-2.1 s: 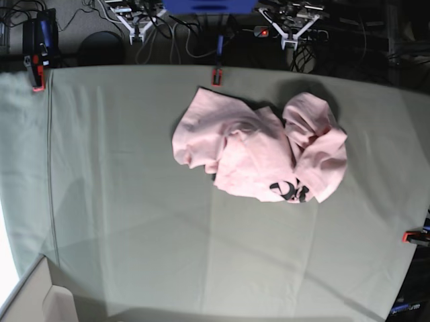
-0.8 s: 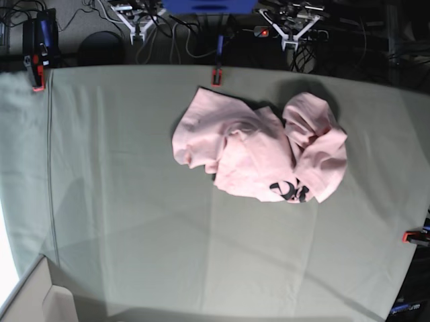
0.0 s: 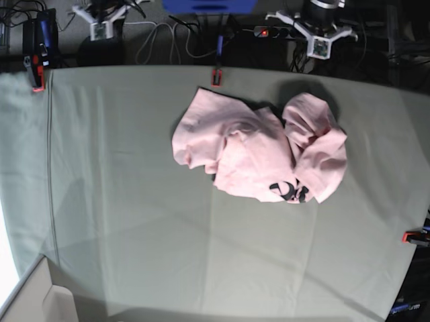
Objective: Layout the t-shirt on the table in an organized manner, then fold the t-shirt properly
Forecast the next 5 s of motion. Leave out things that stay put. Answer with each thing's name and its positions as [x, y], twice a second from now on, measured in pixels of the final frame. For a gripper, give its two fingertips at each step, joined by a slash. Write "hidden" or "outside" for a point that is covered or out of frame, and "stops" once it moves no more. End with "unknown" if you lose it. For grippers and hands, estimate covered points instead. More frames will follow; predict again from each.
pink printed t-shirt: [261, 145] [261, 145] [261, 145] [261, 145] [262, 146] [268, 148] [279, 147] [283, 145] [286, 148] [286, 151] [281, 155]
robot's left gripper: [300, 60]/[300, 60] [343, 100]/[309, 97] [342, 113]/[310, 116] [340, 111]/[310, 116] [332, 127]/[331, 128] [376, 144]/[375, 145] [401, 116]/[401, 117] [401, 110]/[400, 111] [400, 111]/[400, 112] outside outside
robot's right gripper: [117, 34]/[116, 34] [122, 66]/[109, 68] [130, 65]/[111, 67] [130, 67]/[111, 69] [130, 69]/[111, 71] [133, 85]/[114, 87] [205, 88]/[179, 97] [212, 95]/[188, 104] [208, 106]/[207, 106] [174, 165]/[171, 166] [116, 217]/[114, 217]

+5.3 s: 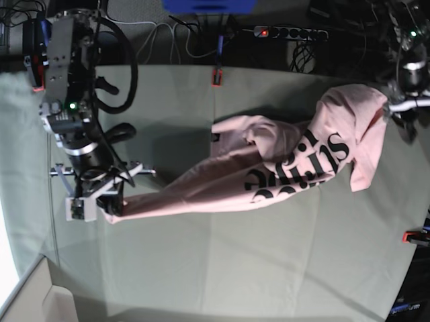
pink printed t-shirt: [279, 158] [279, 157] [277, 165] [271, 187] [263, 213] [245, 233] [221, 241] [208, 245] [208, 245] [209, 244] [211, 241]
robot's left gripper: [423, 123]/[409, 138] [394, 90]/[378, 107] [377, 114]/[376, 115] outside outside [376, 310]/[376, 310] [325, 315]/[316, 319] [323, 250]/[303, 258] [316, 175]/[296, 181] [298, 177]/[297, 177] [313, 183]/[312, 183]
robot's right gripper: [116, 210]/[113, 210] [116, 209]/[114, 209] [117, 205]/[114, 205] [72, 237]/[69, 236] [77, 298]/[75, 298] outside [39, 320]/[27, 315] [71, 268]/[48, 263] [163, 189]/[137, 189] [188, 164]/[164, 165] [194, 164]/[190, 164]

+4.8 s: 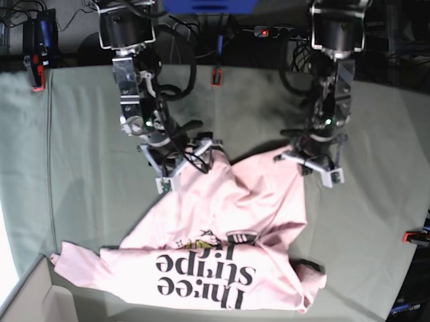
pink printed t-shirt: [210, 243] [206, 234] [199, 219] [196, 211] [196, 210] [196, 209] [212, 205] [245, 189] [271, 180] stops
robot's left gripper: [303, 172]/[303, 172] [351, 179]/[351, 179] [376, 156]/[376, 156] [284, 108]/[273, 112] [278, 129]/[249, 137] [249, 121]/[248, 121] [342, 138]/[341, 139] [422, 148]/[421, 149] outside outside/[426, 182] [410, 91]/[399, 111]
robot's right gripper: [205, 165]/[182, 165] [168, 160]/[167, 160] [147, 144]/[145, 144] [131, 134]/[129, 134] [131, 131]/[129, 131] [131, 131]/[129, 131] [198, 113]/[196, 114] [277, 87]/[276, 89] [240, 103]/[220, 116] [139, 191]/[111, 197] [149, 193]/[123, 199]

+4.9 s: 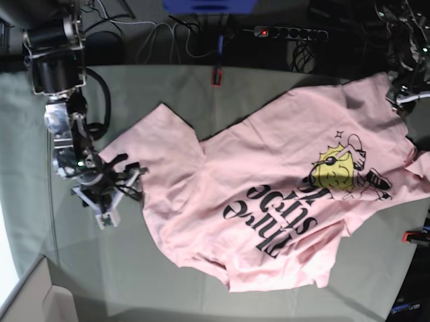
pink printed t-shirt: [271, 180] [271, 180] [273, 183] [276, 186] [279, 189] [259, 211] [252, 255] [225, 285] [224, 260] [216, 252] [206, 241]
robot's left gripper: [412, 94]/[402, 113] [396, 77]/[385, 95] [389, 88]/[389, 89] [407, 104]/[406, 104] outside outside outside outside outside [395, 315]/[395, 316] outside
robot's right gripper: [140, 194]/[115, 200] [155, 191]/[130, 197] [155, 189]/[130, 195] [150, 175]/[139, 178] [140, 180]/[138, 181] [60, 235]/[58, 236] outside outside outside outside outside

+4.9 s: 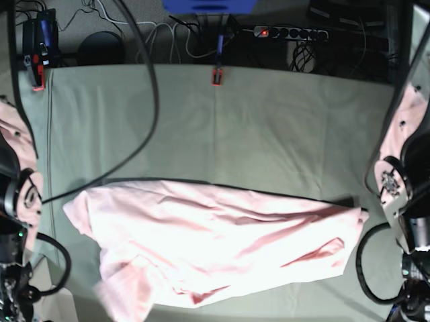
pink printed t-shirt: [206, 241] [206, 241] [205, 241] [205, 241] [205, 241] [205, 241] [202, 247] [207, 241] [220, 229] [223, 225] [224, 223]
robot's left gripper: outside [385, 235]/[362, 256] [373, 200]/[345, 213] [372, 213]/[345, 225] [349, 216]/[337, 219] [333, 243]/[332, 243] [362, 280]/[362, 280] [367, 245]/[367, 245] [376, 163]/[368, 171] [387, 158]/[376, 173] [391, 155]/[380, 170]
robot's right gripper: outside [84, 275]/[63, 273] [84, 215]/[63, 213] [82, 182]/[62, 179] [90, 181]/[70, 178] [90, 180]/[70, 177] [90, 181]/[70, 178] [90, 182]/[70, 179] [93, 185]/[73, 182] [112, 195]/[92, 192] [91, 202]/[91, 202]

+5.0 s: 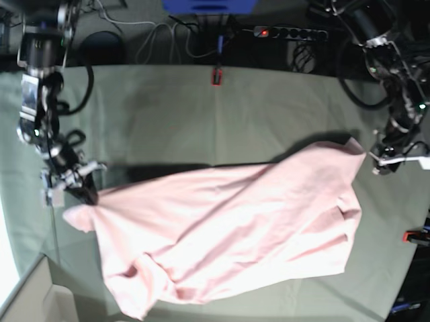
pink printed t-shirt: [224, 223] [220, 207] [212, 199] [211, 198] [211, 198] [205, 204] [198, 208] stops
robot's left gripper: [391, 155]/[380, 170] [424, 172]/[414, 189] [372, 146]/[359, 160] [345, 138]/[332, 150] [330, 145]/[329, 146] [339, 219]/[339, 219] [321, 262]/[317, 266] [356, 217]/[337, 232] [357, 168]/[341, 184] [352, 179]/[343, 188] [340, 189]/[330, 198]
robot's right gripper: [91, 202]/[91, 202] [51, 205]/[50, 205] [72, 198]/[61, 198] [85, 188]/[66, 188] [86, 188]/[66, 188] [85, 200]/[65, 200] [81, 204]/[61, 204] [82, 204]/[62, 204] [89, 199]/[69, 199] stops

